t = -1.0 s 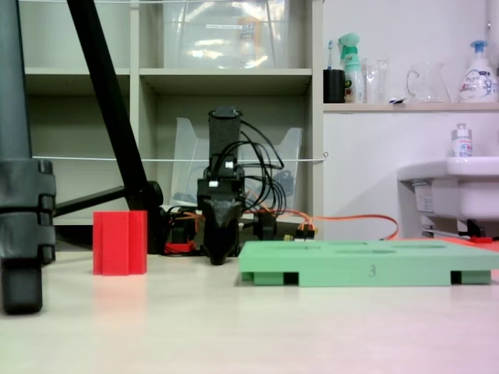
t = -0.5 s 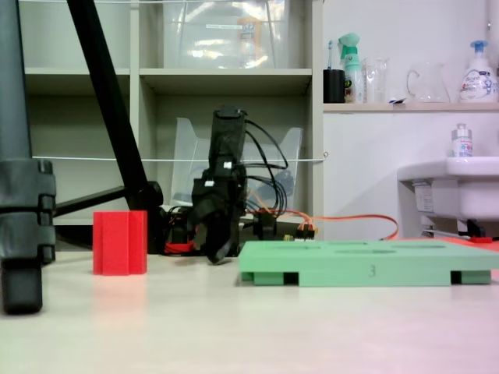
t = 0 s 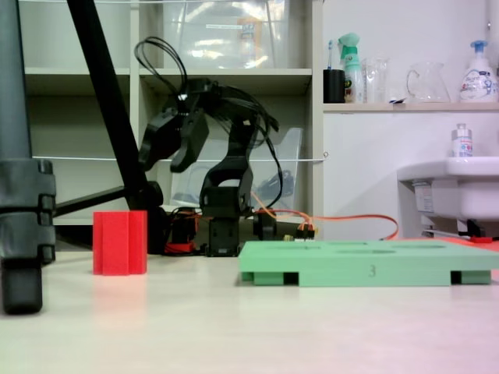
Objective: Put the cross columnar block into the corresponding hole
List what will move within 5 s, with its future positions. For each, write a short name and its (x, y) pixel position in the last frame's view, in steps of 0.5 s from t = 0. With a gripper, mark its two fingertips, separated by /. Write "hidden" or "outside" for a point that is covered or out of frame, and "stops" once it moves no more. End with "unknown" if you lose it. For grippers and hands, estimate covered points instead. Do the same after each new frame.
red cross-shaped block: (120, 242) (120, 242) (120, 242) (120, 242) (121, 242) (193, 206) (250, 191) (285, 208) (295, 224) (294, 239) (294, 242)
black robot gripper: (144, 169)/(175, 171) (96, 175)/(154, 195) (95, 196)/(157, 216) (88, 216)/(152, 236) (88, 219)/(150, 237) (164, 184)/(222, 196) (222, 171)/(280, 178) (254, 191)/(314, 193) (264, 210)/(324, 211) (259, 207)/(325, 211) (260, 193)/(277, 193)

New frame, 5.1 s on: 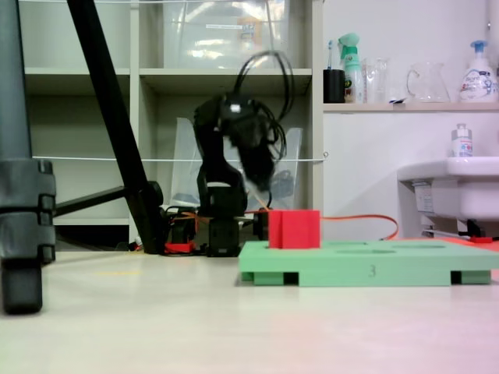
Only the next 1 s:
black robot gripper: (260, 189)/(265, 189) (222, 263)/(226, 263) (221, 263)/(225, 263)

